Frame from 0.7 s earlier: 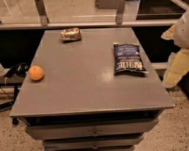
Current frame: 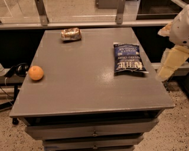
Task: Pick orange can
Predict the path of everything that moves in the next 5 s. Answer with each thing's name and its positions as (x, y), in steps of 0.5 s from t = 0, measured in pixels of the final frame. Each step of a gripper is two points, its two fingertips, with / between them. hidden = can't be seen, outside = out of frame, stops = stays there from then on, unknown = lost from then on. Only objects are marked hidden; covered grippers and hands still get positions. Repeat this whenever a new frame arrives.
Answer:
robot gripper: (159, 79)/(159, 33) (143, 69)/(146, 27) (127, 59)/(133, 22) (113, 51)/(121, 17) (102, 47)/(110, 16) (91, 43)/(100, 15) (83, 42)/(92, 15) (78, 42)/(88, 17) (74, 39)/(81, 21) (72, 37)/(76, 26) (74, 36)/(76, 28)

